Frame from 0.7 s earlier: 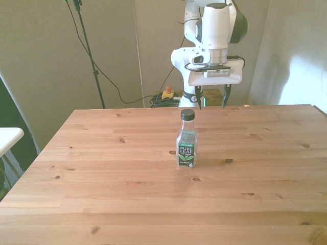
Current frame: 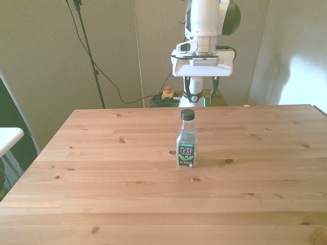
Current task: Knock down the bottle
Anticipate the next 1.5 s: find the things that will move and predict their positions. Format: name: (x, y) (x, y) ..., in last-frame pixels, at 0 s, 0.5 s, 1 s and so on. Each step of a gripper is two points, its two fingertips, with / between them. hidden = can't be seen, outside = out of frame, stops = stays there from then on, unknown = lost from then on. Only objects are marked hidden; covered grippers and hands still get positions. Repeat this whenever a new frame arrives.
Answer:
robot gripper: (190, 104)/(211, 104) (189, 111)/(201, 112) (190, 114)/(192, 114) (185, 120)/(188, 120)

